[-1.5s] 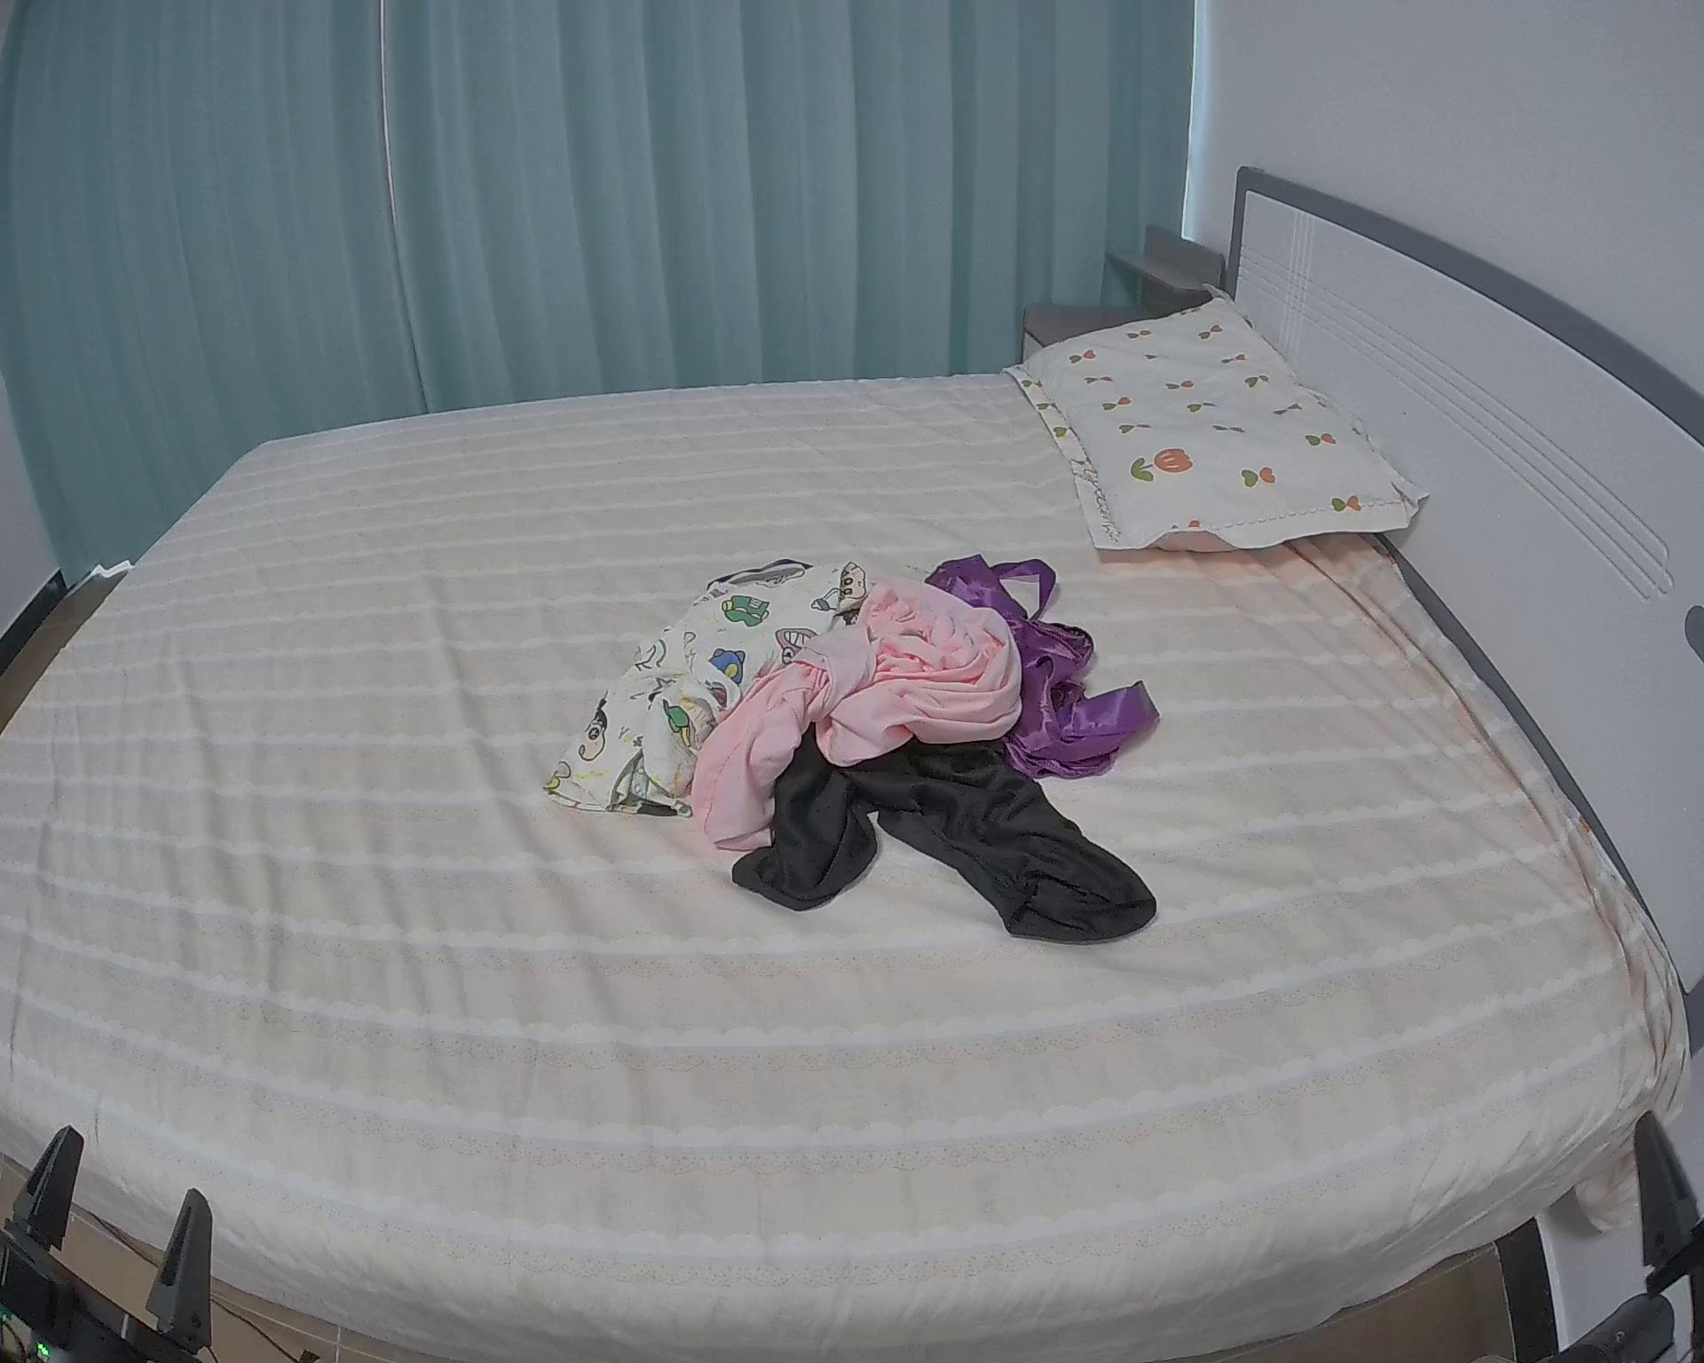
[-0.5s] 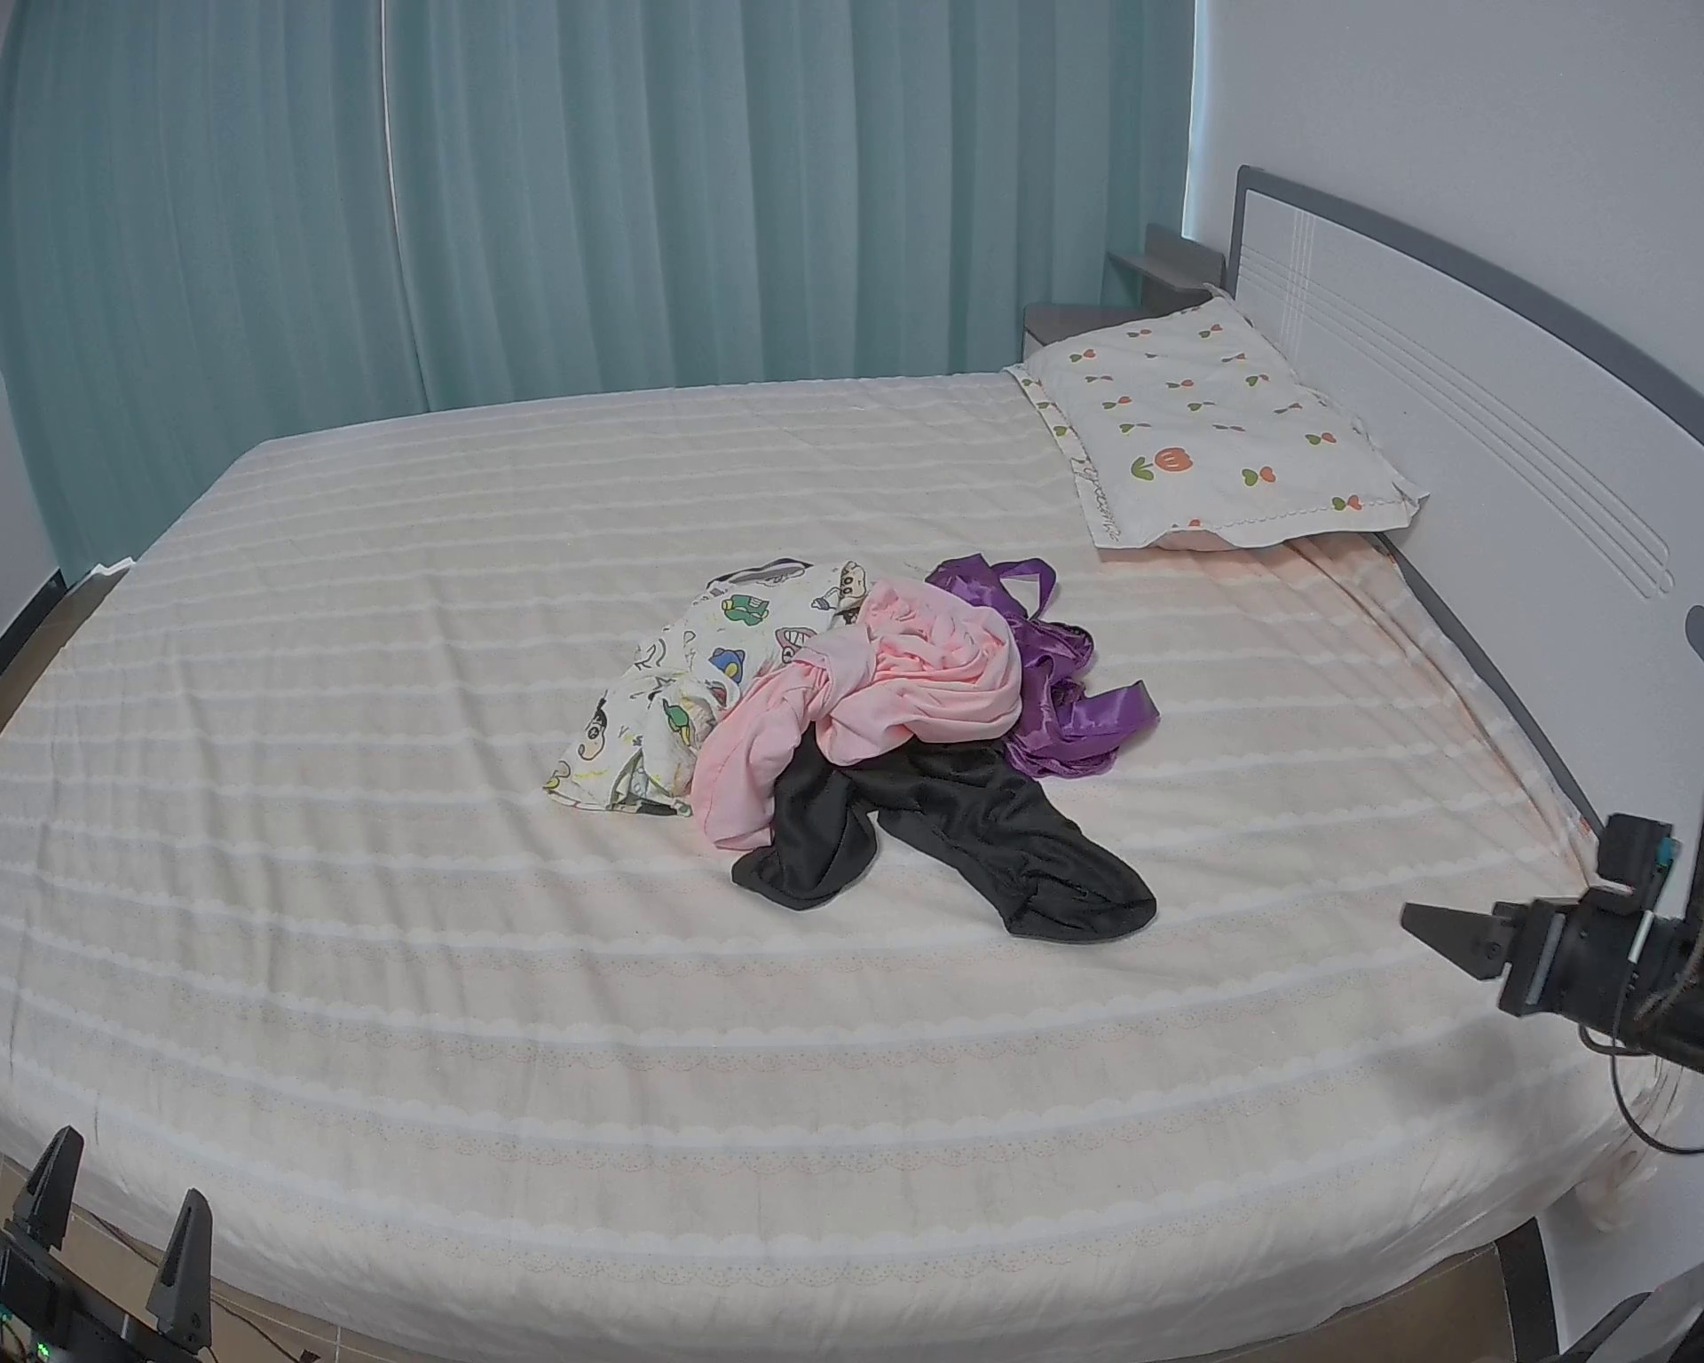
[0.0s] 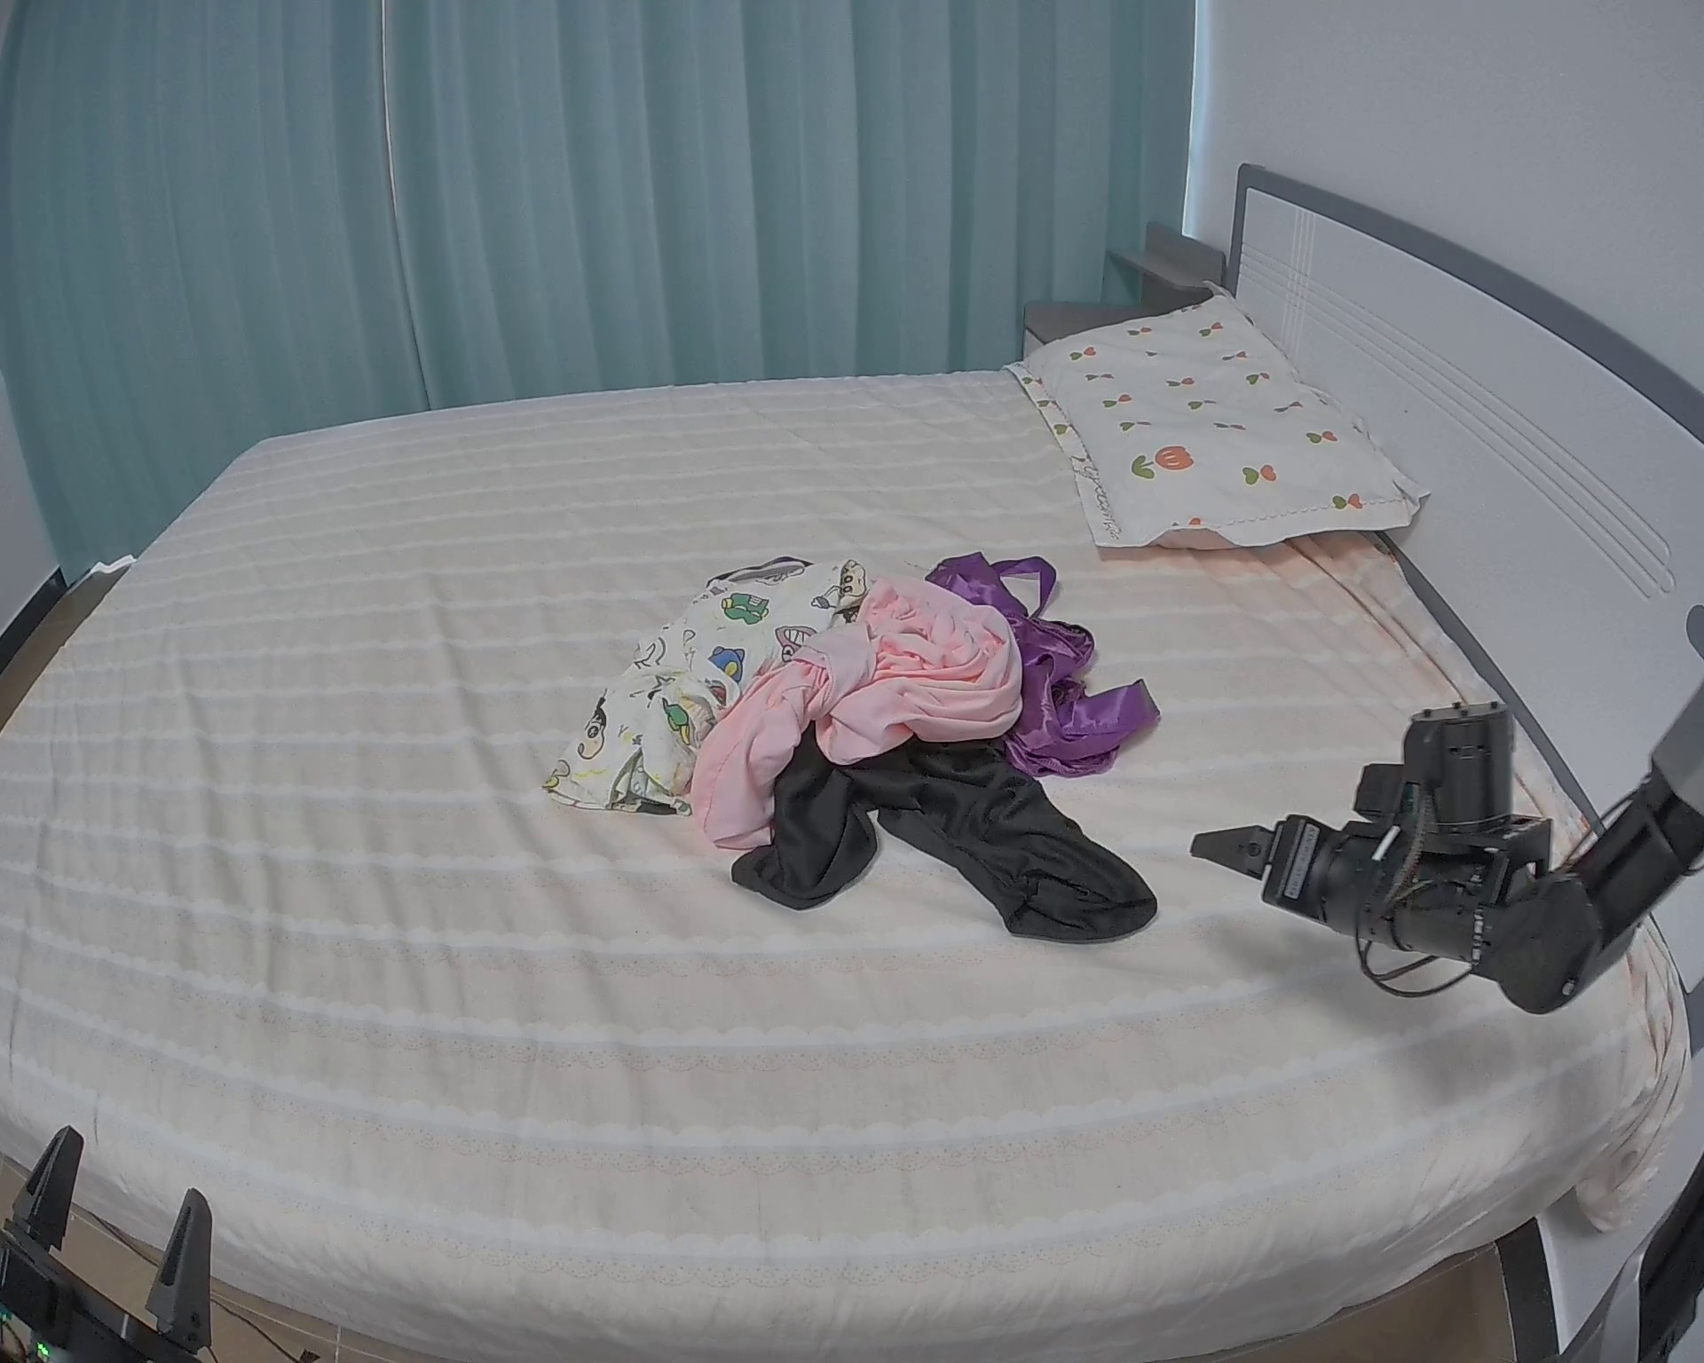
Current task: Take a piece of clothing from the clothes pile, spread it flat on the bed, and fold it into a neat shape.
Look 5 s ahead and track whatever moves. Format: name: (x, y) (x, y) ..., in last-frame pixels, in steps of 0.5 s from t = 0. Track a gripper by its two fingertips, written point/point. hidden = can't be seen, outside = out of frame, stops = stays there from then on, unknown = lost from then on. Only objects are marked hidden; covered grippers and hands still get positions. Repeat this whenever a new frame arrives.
robot's left gripper: (77, 1133)/(196, 1195) (77, 1133)/(196, 1195) (76, 1133)/(196, 1195) (60, 1114)/(177, 1180) (50, 965)/(163, 1032) (282, 887)/(414, 915) (535, 844)/(672, 819) (684, 849)/(808, 821) (724, 850)/(842, 825) (758, 852)/(828, 836) (779, 843)/(787, 840)
robot's right gripper: (1201, 837)/(1293, 877) (1073, 842)/(1169, 884) (1066, 875)/(1098, 889) (1100, 883)/(1105, 887) (1103, 893)/(1107, 898) (1106, 908)/(1110, 913) (1105, 915)/(1109, 920) (1102, 922)/(1107, 927) (1098, 926)/(1102, 930) (1094, 923)/(1099, 927) (1088, 871)/(1091, 876)

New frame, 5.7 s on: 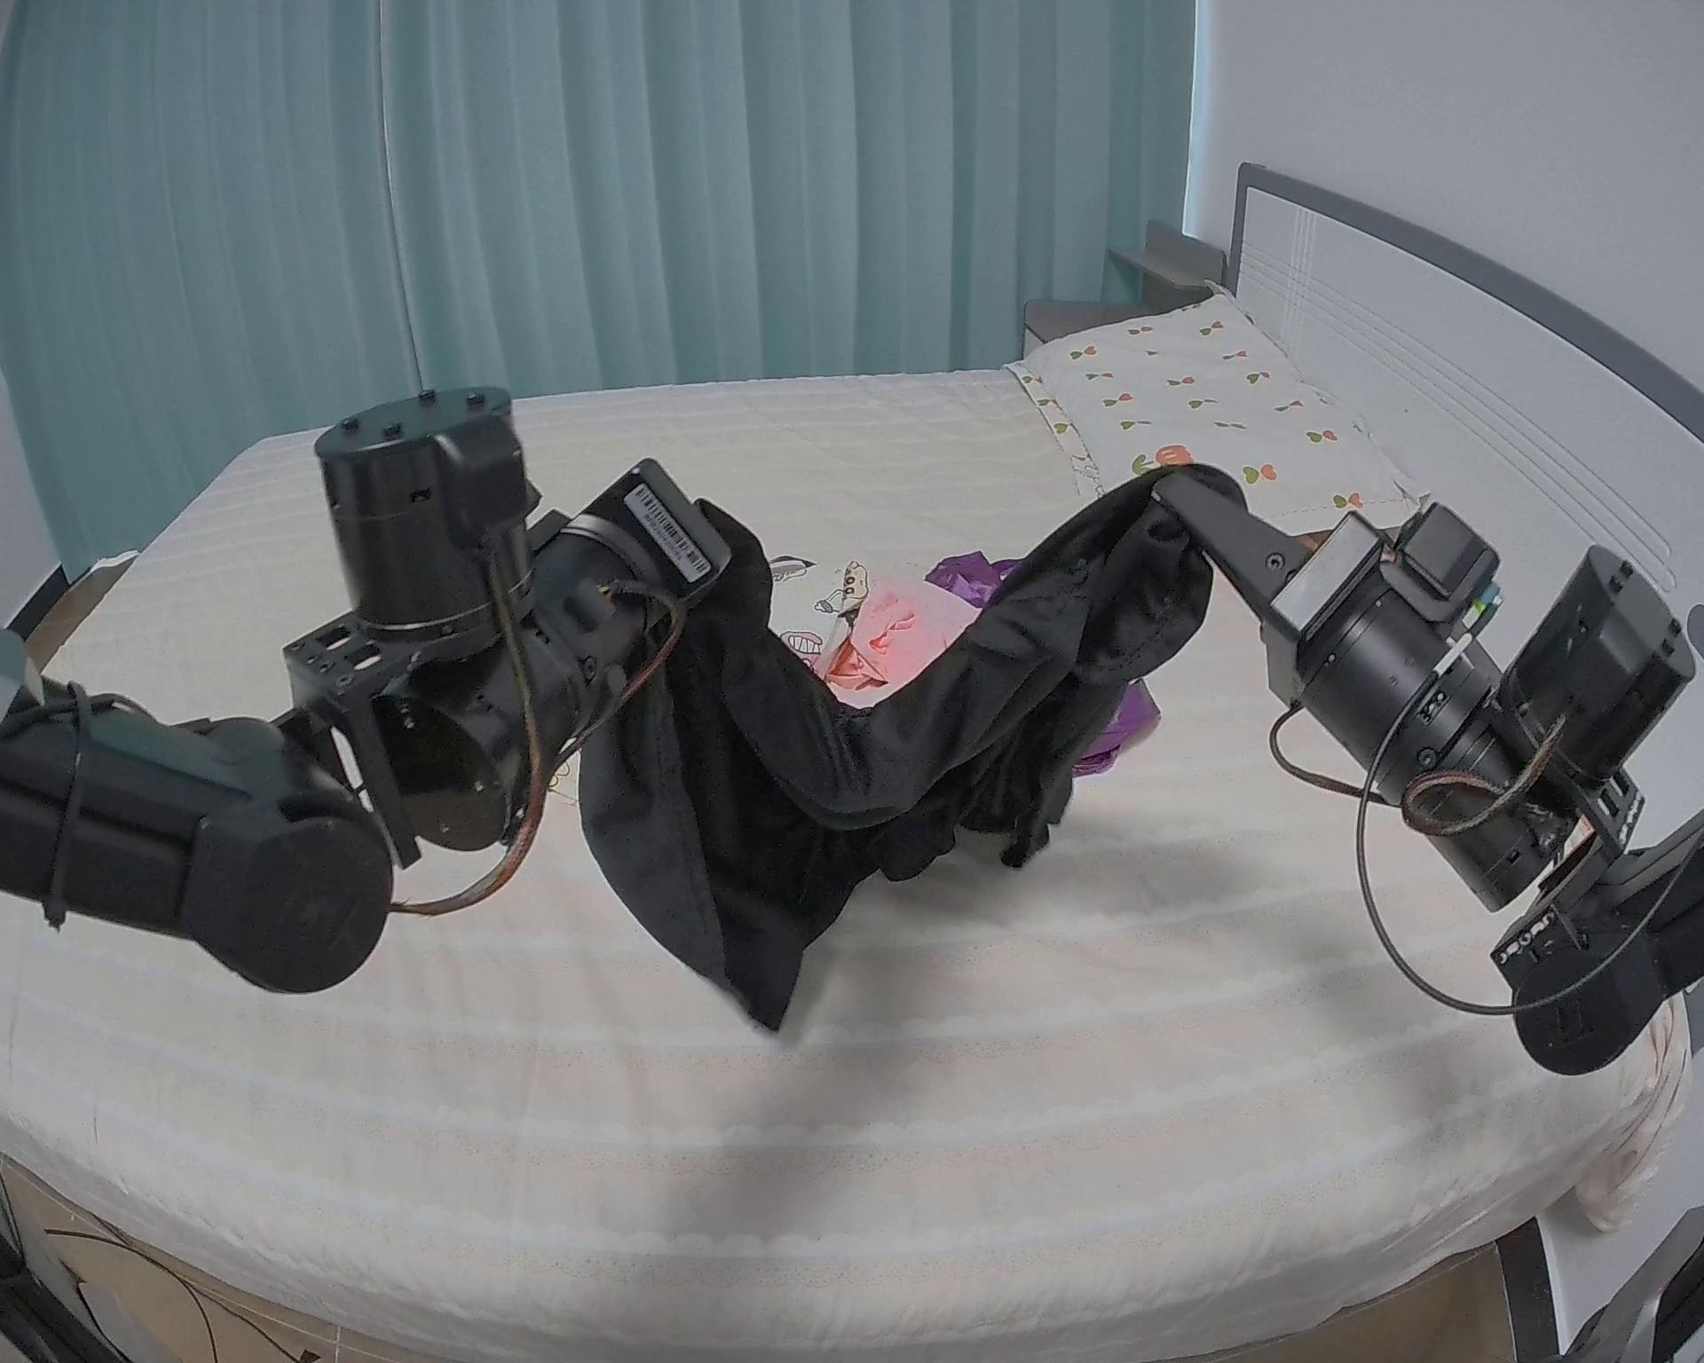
black T-shirt: (868, 751) (855, 878) (884, 918) (873, 873) (873, 869) (924, 872) (963, 873) (1001, 886) (1007, 908) (1006, 917) (997, 926)
pink garment: (889, 697) (892, 711) (892, 711) (892, 676) (890, 674) (962, 673) (1061, 676) (1162, 678) (1248, 679) (1326, 677) (1391, 675)
robot's left gripper: (662, 519)/(672, 511) (663, 699)/(672, 693) (715, 846)/(723, 841) (714, 875)/(723, 870) (705, 901)/(713, 897) (677, 893)/(685, 888) (632, 849)/(641, 845) (638, 865)/(647, 860) (623, 859)/(631, 855) (618, 853)/(627, 848) (591, 843)/(599, 839)
robot's right gripper: (1176, 477)/(1178, 483) (1045, 744)/(1048, 747) (1045, 829)/(1050, 832) (1043, 839)/(1047, 842) (1041, 841)/(1045, 844) (1040, 864)/(1045, 867) (1088, 839)/(1092, 842) (1073, 872)/(1078, 875) (1067, 875)/(1072, 878) (1061, 876)/(1066, 878) (1076, 847)/(1081, 850)

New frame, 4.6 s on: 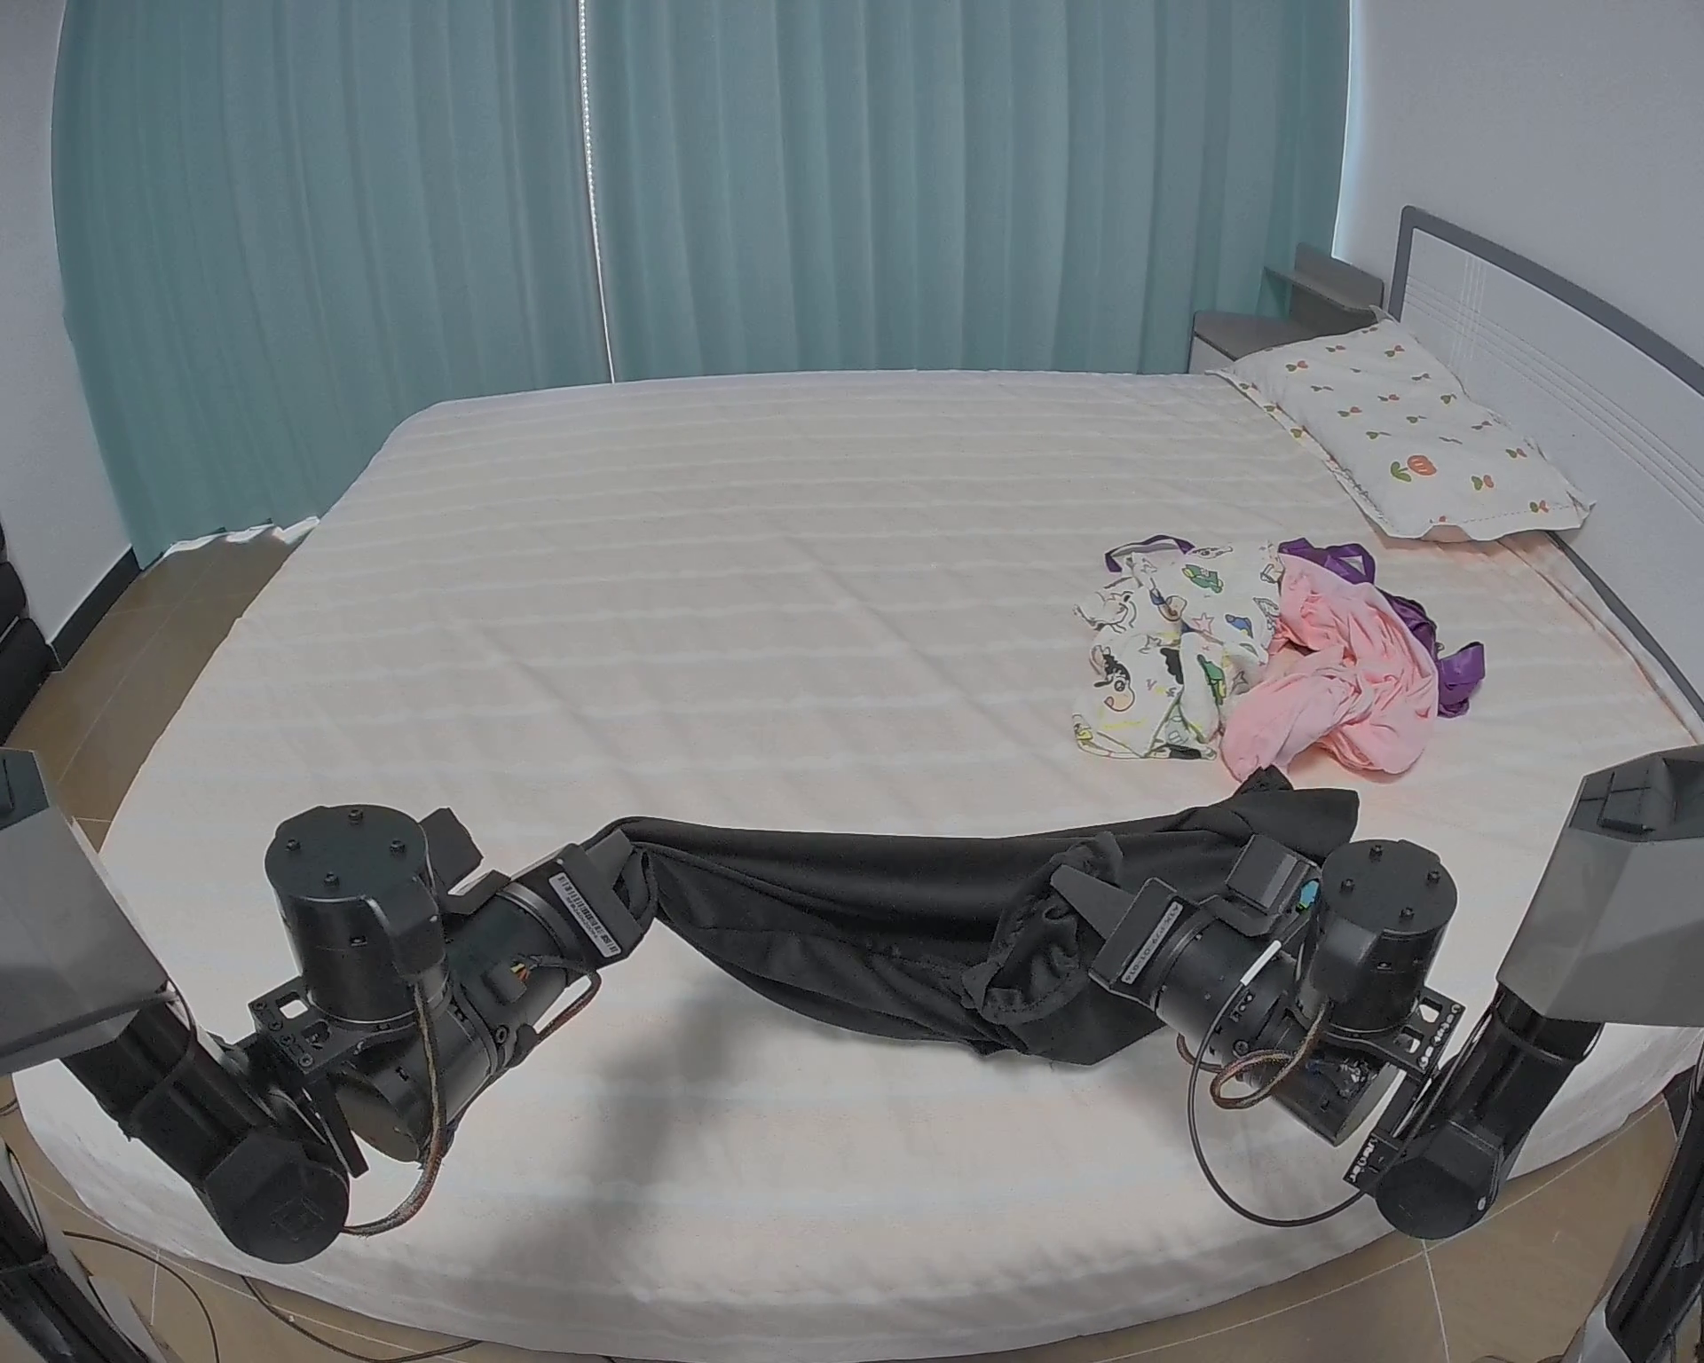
black T-shirt: (1006, 918) (995, 928) (992, 933) (963, 906) (974, 799) (1028, 652) (1021, 708) (1020, 827) (1027, 936) (1014, 967) (1012, 969)
pink garment: (1342, 676) (1403, 674) (1430, 670) (1410, 639) (1397, 616) (1400, 608) (1408, 626) (1427, 662) (1451, 699) stops
robot's left gripper: (613, 847)/(622, 843) (592, 848)/(600, 844) (618, 865)/(626, 861) (634, 860)/(643, 856) (626, 709)/(636, 702) (528, 357)/(536, 346) (605, 493)/(613, 486) (658, 636)/(666, 630) (683, 705)/(697, 695) (590, 730)/(675, 658) (547, 717)/(622, 635)
robot's right gripper: (1067, 867)/(1072, 871) (1080, 839)/(1085, 843) (1095, 818)/(1100, 821) (1099, 813)/(1104, 816) (1237, 601)/(1239, 606) (1445, 20)/(1446, 30) (1305, 193)/(1309, 199) (1231, 419)/(1236, 423) (1179, 521)/(1212, 549) (1181, 580)/(1257, 639) (1199, 571)/(1269, 640)

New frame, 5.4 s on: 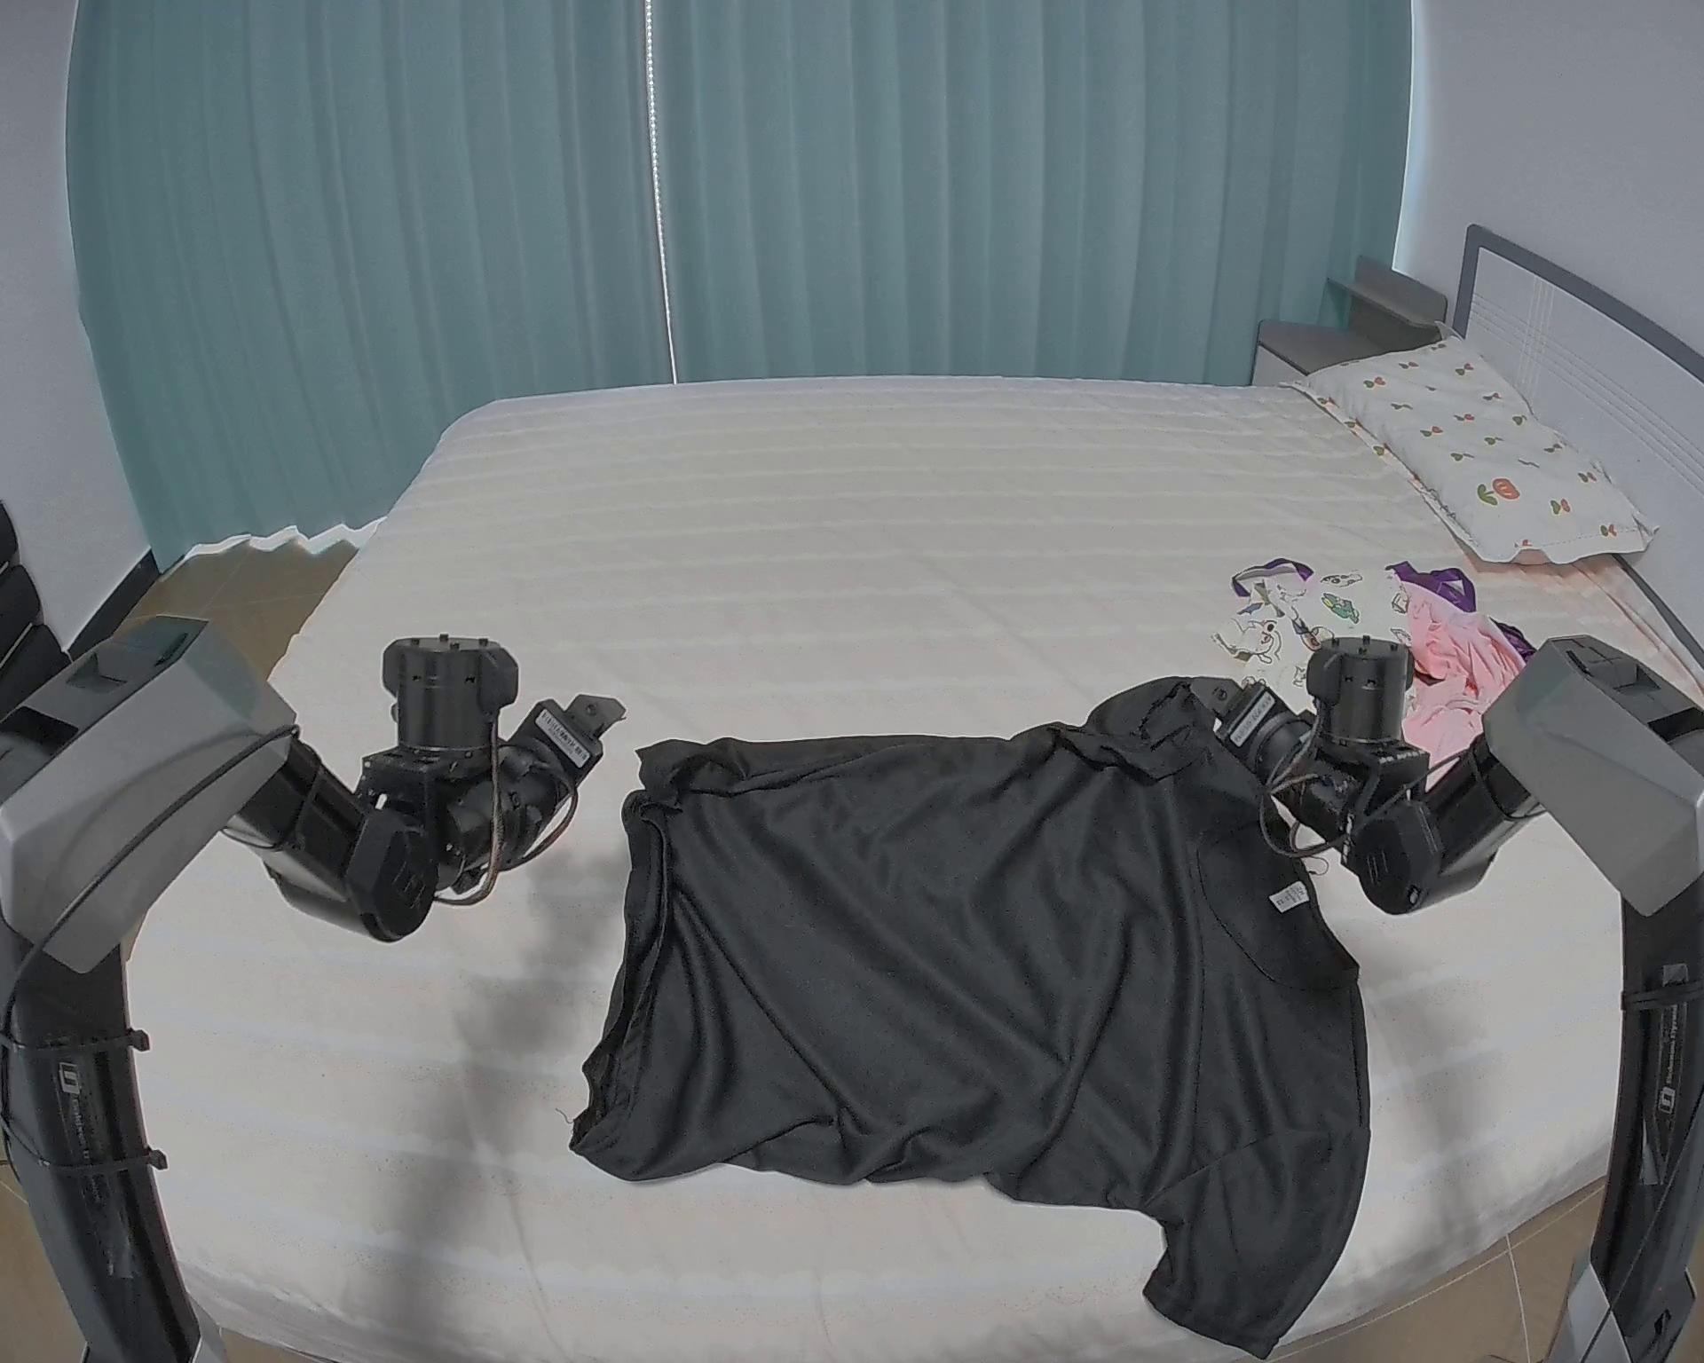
black T-shirt: (1012, 969) (1012, 969) (1012, 934) (1009, 894) (1005, 896) (987, 905) (971, 916) (969, 918) (969, 934) (969, 949) (967, 960)
pink garment: (1459, 703) (1459, 703) (1448, 687) (1432, 663) stops
robot's left gripper: (545, 805)/(617, 714) (520, 989)/(597, 907) (549, 1058)/(642, 990) (570, 1043)/(665, 980) (609, 1046)/(668, 1011) (552, 1100)/(558, 1097) (499, 1089)/(505, 1087) (495, 1098)/(502, 1096) (486, 1142)/(493, 1142) (457, 1190)/(464, 1191) (441, 1194)/(498, 1198)
robot's right gripper: (1206, 681)/(1276, 751) (1246, 817)/(1308, 891) (1260, 846)/(1325, 917) (1247, 859)/(1315, 925) (1248, 862)/(1319, 924) (1266, 902)/(1339, 954) (1278, 952)/(1349, 999) (1278, 969)/(1321, 997) (1341, 1000)/(1345, 1002) (1379, 998)/(1383, 999) (1358, 1000)/(1393, 1009)

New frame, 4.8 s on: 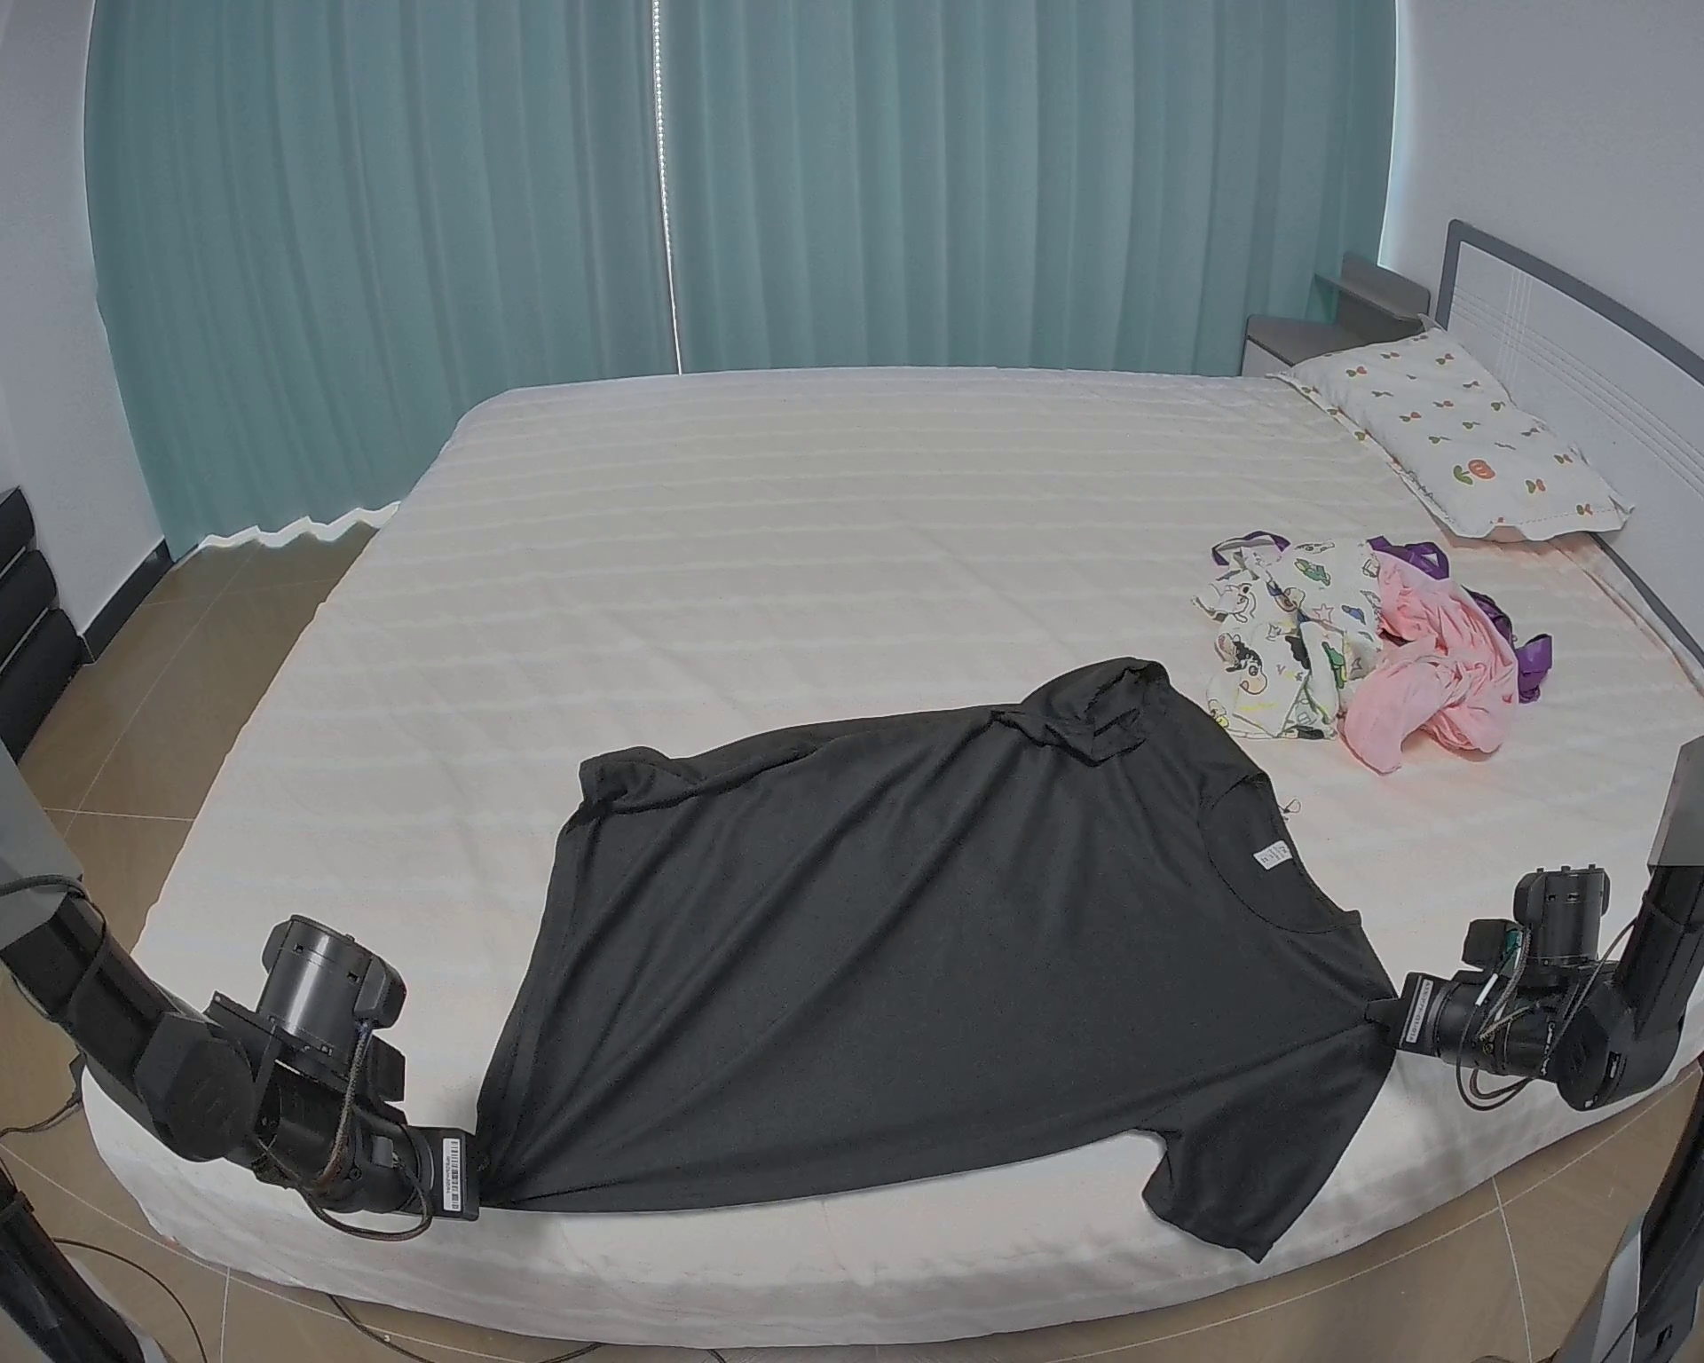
black T-shirt: (969, 958) (965, 962) (961, 967) (958, 997) (958, 1068) (924, 1073) (911, 1094) stops
pink garment: (1432, 663) (1433, 664) (1434, 665) (1445, 680) (1470, 716) (1454, 721) (1454, 735) stops
robot's left gripper: (460, 1192)/(467, 1192) (431, 1164)/(553, 1160) (461, 1104)/(573, 1067) (474, 1073)/(581, 1022) (476, 1074)/(582, 1023) (476, 1074)/(583, 1023) (472, 1039)/(573, 981) (473, 1045)/(574, 987) (474, 1049)/(575, 991) stops
robot's right gripper: (1379, 1003)/(1384, 1004) (1337, 979)/(1415, 1002) (1333, 923)/(1407, 959) (1339, 886)/(1410, 930) (1332, 890)/(1403, 933) (1323, 895)/(1395, 938) (1315, 899)/(1387, 941) (1254, 840)/(1323, 902) (1123, 792)/(1197, 862) (1057, 798)/(1133, 862) (1051, 673)/(1119, 740)

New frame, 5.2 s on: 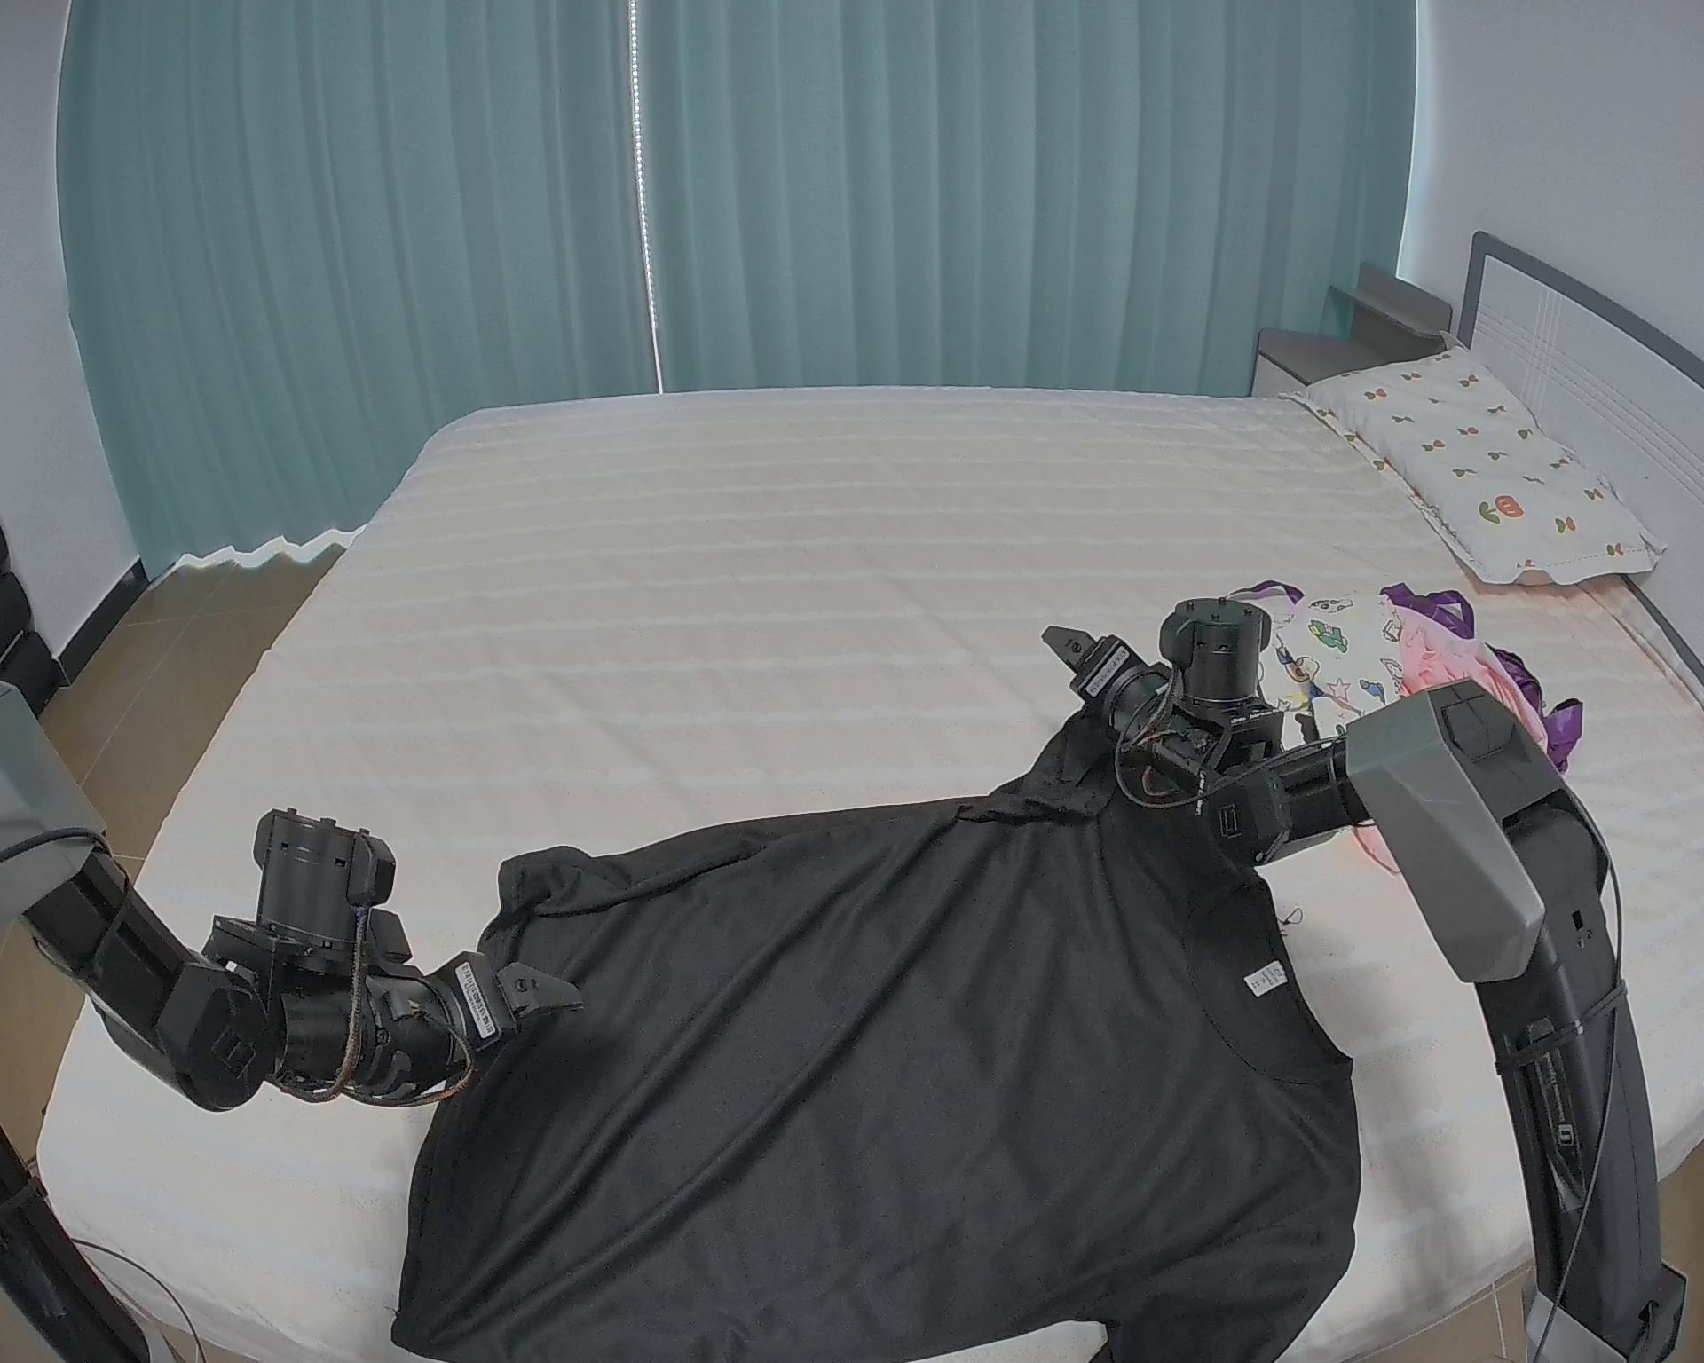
robot's left gripper: (477, 1059)/(578, 1000) (478, 1058)/(578, 999) (481, 1057)/(583, 999) (482, 1058)/(584, 1000) (483, 1058)/(585, 1000) (483, 1058)/(585, 999) (477, 976)/(569, 905) (477, 863)/(564, 793) (508, 878)/(555, 843) (500, 842)/(505, 838) (472, 831)/(477, 827)
robot's right gripper: (1055, 630)/(1123, 696) (1067, 688)/(1140, 748) (1013, 742)/(1097, 803) (998, 772)/(1082, 829) (987, 687)/(1067, 747) (997, 611)/(1074, 665) (1045, 699)/(1129, 751) (1145, 788)/(1224, 845) (1201, 796)/(1272, 860) stops

